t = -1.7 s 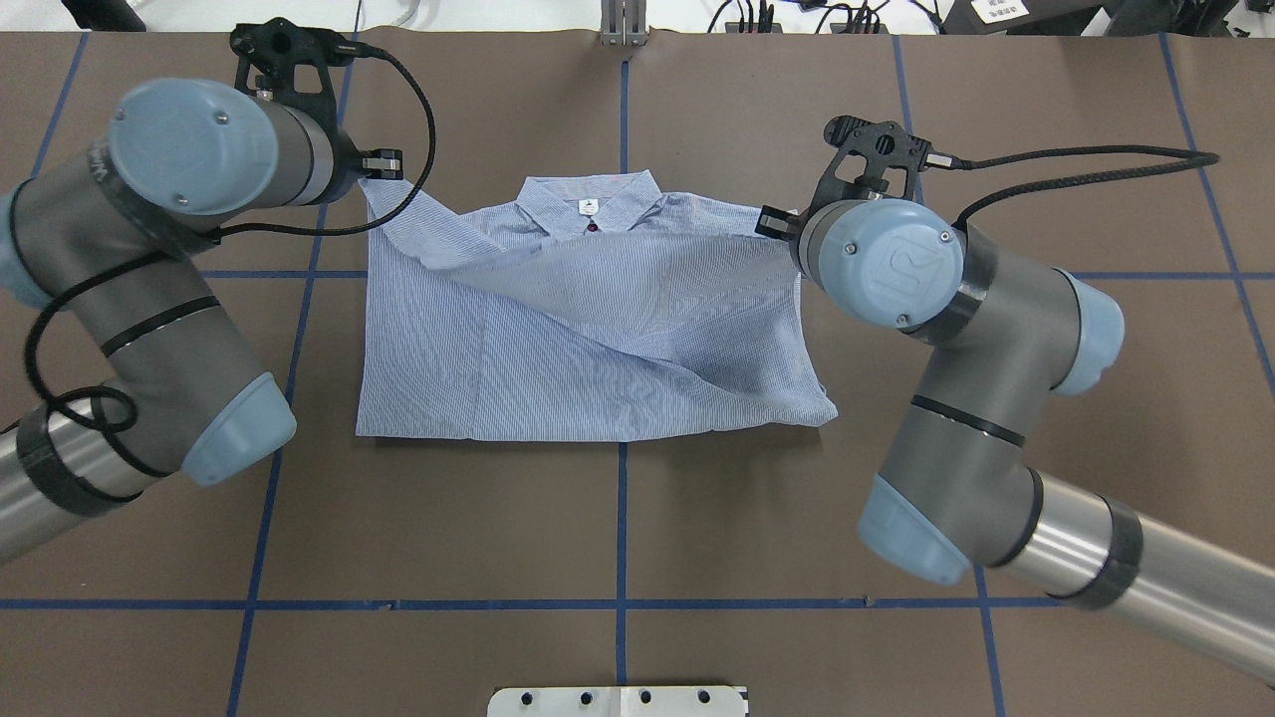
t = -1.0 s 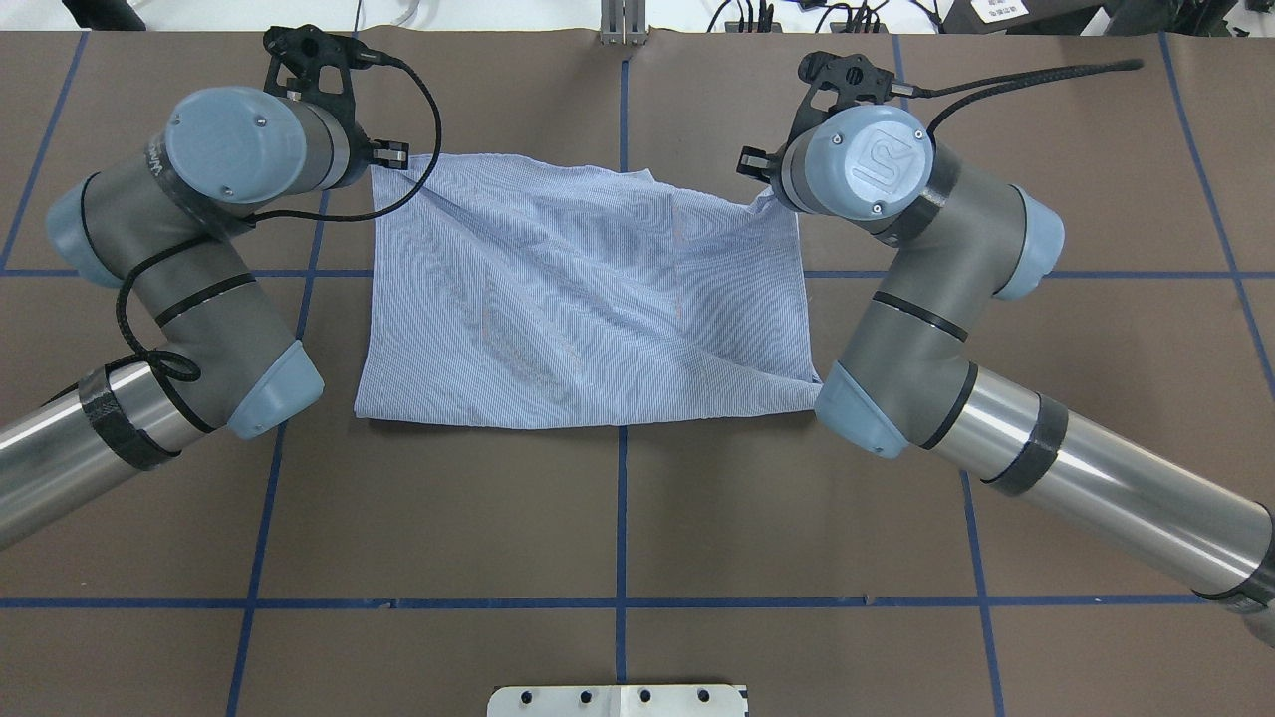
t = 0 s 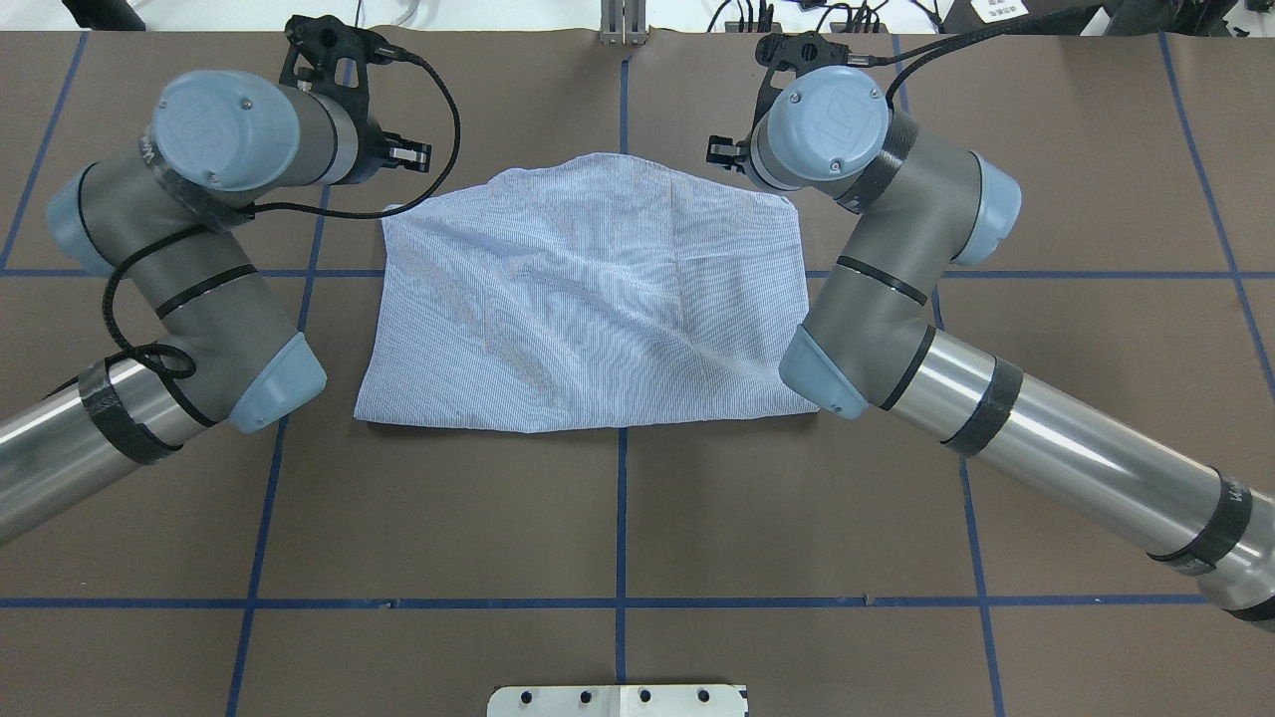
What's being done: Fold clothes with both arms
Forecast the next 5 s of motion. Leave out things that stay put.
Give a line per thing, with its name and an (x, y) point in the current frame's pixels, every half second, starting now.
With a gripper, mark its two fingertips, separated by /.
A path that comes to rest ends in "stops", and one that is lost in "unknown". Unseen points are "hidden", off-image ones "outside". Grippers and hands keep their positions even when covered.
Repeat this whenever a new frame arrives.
light blue striped shirt: (592, 305) (592, 305) (592, 305) (592, 305) (592, 305) (594, 306) (576, 302) (530, 280) (489, 245) (483, 231) (482, 231)
robot's left gripper: (383, 145)/(412, 152) (344, 207)/(419, 225) (344, 346)/(415, 355) (341, 373)/(400, 380) (349, 385)/(402, 392) (389, 413)/(400, 415) (381, 400)/(382, 400) (303, 240)/(304, 240) (320, 105)/(321, 106) (336, 67)/(351, 72) (251, 92)/(312, 115)
robot's right gripper: (746, 167)/(772, 171) (761, 188)/(836, 190) (788, 197)/(866, 200) (791, 197)/(868, 200) (791, 195)/(869, 197) (790, 198)/(867, 200) (782, 207)/(859, 209) (766, 212)/(843, 213) (742, 208)/(821, 207) (704, 230)/(783, 235) (630, 293)/(703, 325)

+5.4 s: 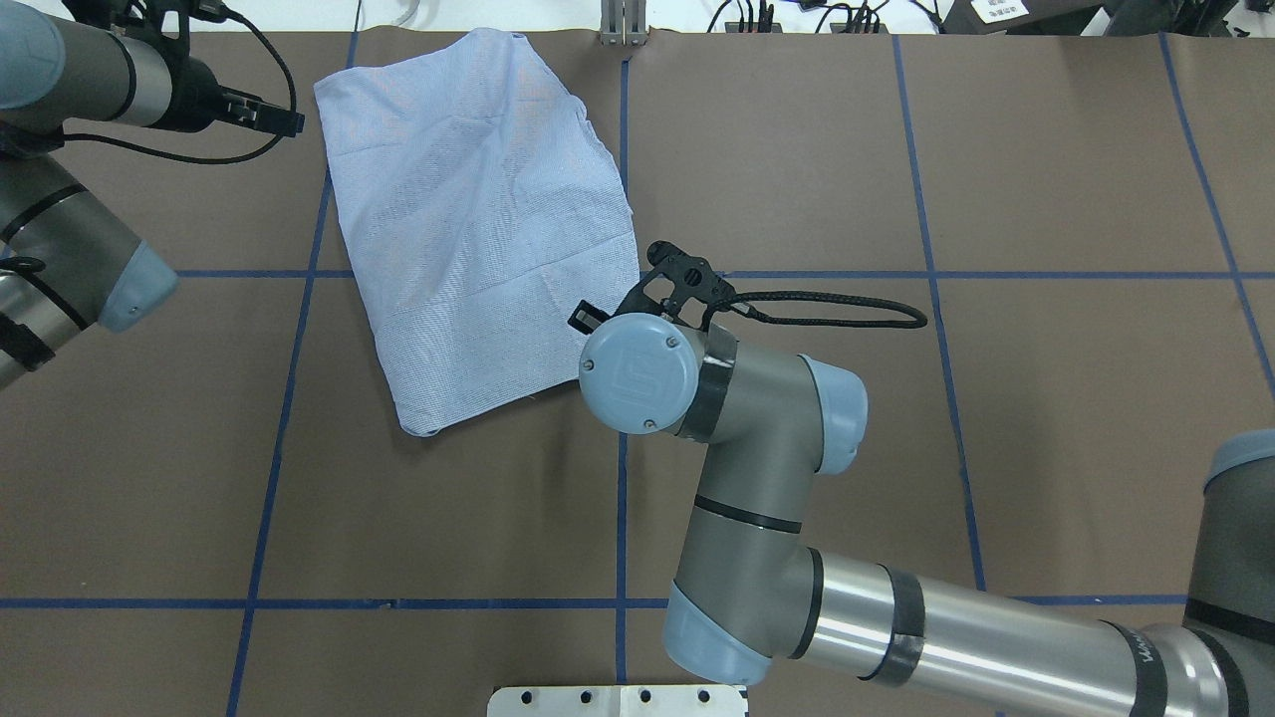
light blue striped shirt: (482, 231) (482, 231) (482, 231) (482, 231) (483, 232) (497, 251) (511, 270) (528, 299) (549, 343) stops
robot's left gripper: (237, 99)/(302, 123) (235, 102)/(300, 126) (235, 103)/(300, 127) (232, 105)/(297, 129) (230, 107)/(295, 131) (229, 108)/(294, 132) (233, 108)/(298, 129) (237, 118)/(303, 137) (272, 219)/(334, 225) (331, 413)/(392, 394) (402, 529)/(455, 491)
robot's right gripper: (608, 325)/(669, 366) (601, 324)/(654, 361) (589, 324)/(633, 355) (584, 331)/(628, 361) (586, 336)/(624, 362) (602, 348)/(607, 351) (609, 341)/(611, 343) (651, 421)/(654, 422) (656, 477)/(659, 479) stops

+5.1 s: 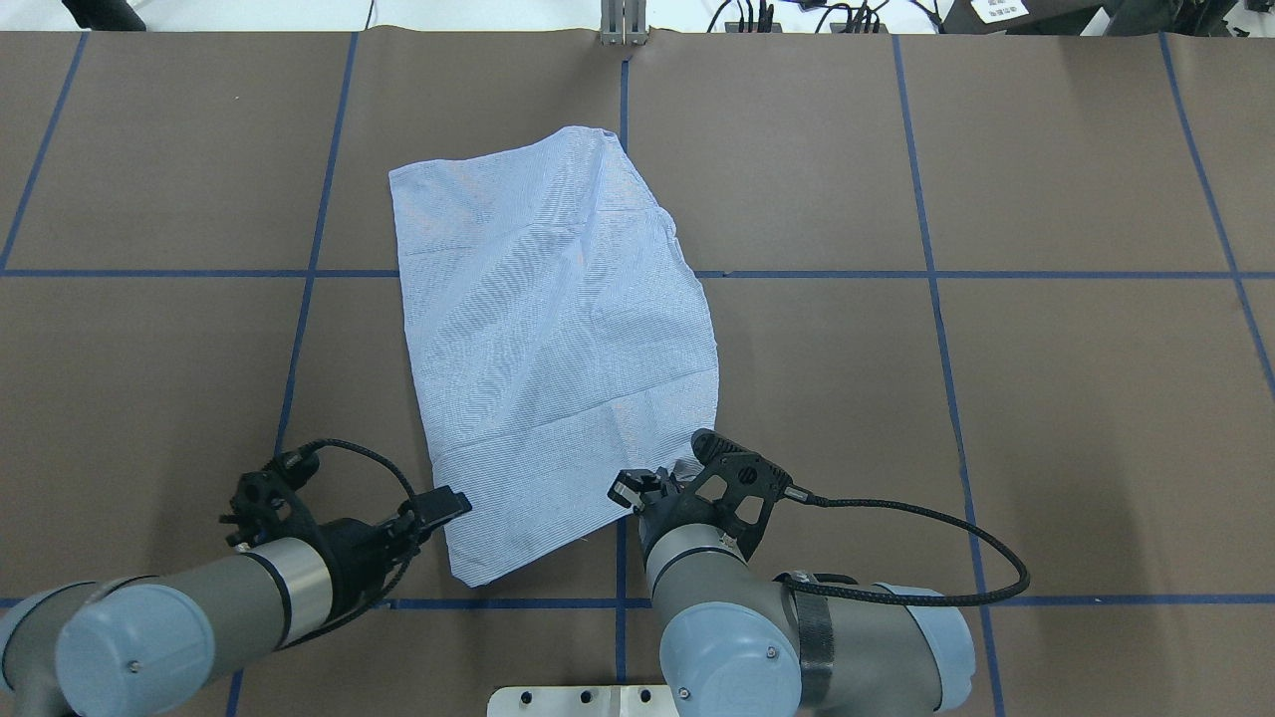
light blue striped shirt: (552, 349) (552, 349) (552, 349) (552, 349) (552, 349) (552, 349) (554, 350) (559, 353) (567, 355) (575, 357) (580, 351)
robot's left gripper: (417, 541)/(468, 501) (454, 569)/(499, 531) (445, 573)/(492, 537) (449, 572)/(492, 541) (450, 572)/(490, 543) (455, 572)/(489, 548) (481, 560)/(484, 558) (496, 552)/(497, 552) (500, 548)/(501, 547) (492, 456)/(493, 455) (464, 284)/(465, 283)
robot's right gripper: (660, 477)/(663, 478) (660, 476)/(663, 478) (660, 476)/(663, 478) (662, 476)/(665, 478) (663, 477)/(667, 479) (663, 477)/(666, 478) (666, 478)/(669, 479) (684, 484)/(687, 485) (708, 533)/(711, 534) (714, 475)/(718, 476) (671, 347)/(675, 349)

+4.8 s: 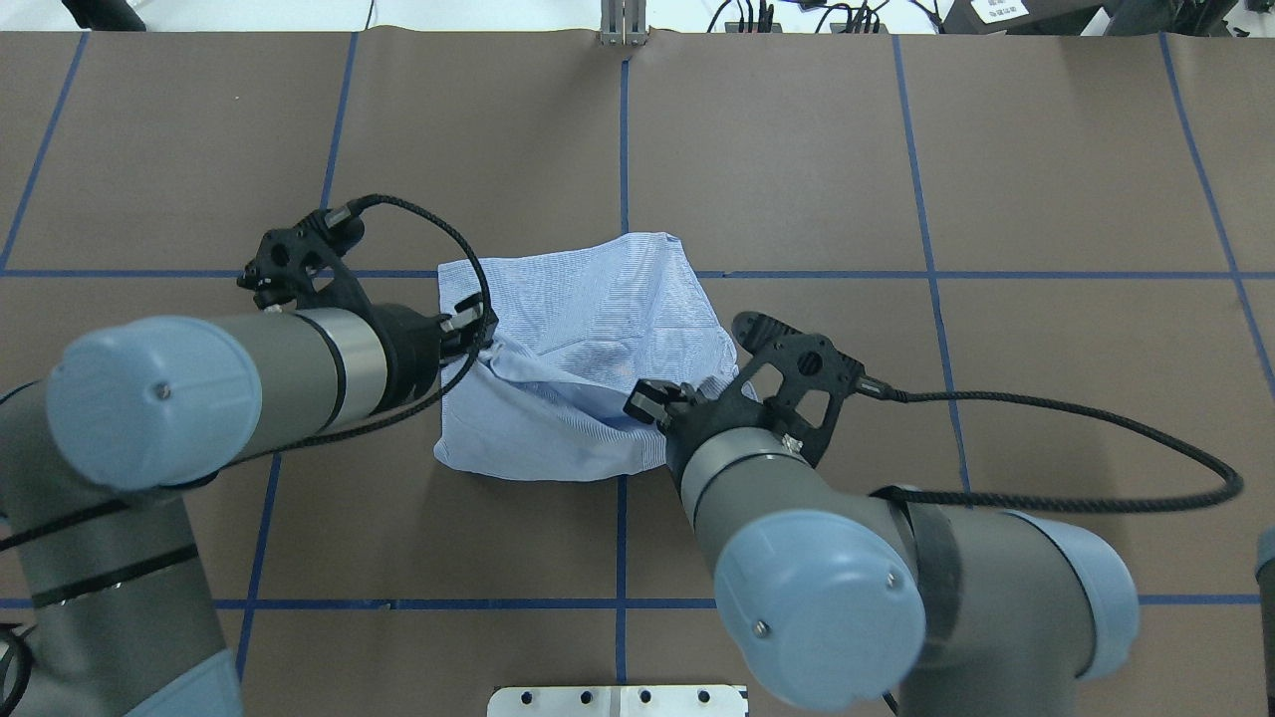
light blue striped shirt: (580, 358) (580, 341) (582, 333) stops
robot's left gripper: (484, 340)/(485, 340) (453, 235)/(454, 234) (459, 236)/(460, 235) (453, 247)/(454, 247) (429, 235)/(464, 230) (302, 196)/(375, 209) (36, 157)/(112, 196) outside outside outside outside
robot's right gripper: (685, 397)/(688, 398) (653, 276)/(656, 278) (611, 214)/(614, 216) (621, 215)/(624, 216) (598, 202)/(629, 210) (655, 163)/(735, 171) (963, 193)/(1051, 177) outside outside outside outside

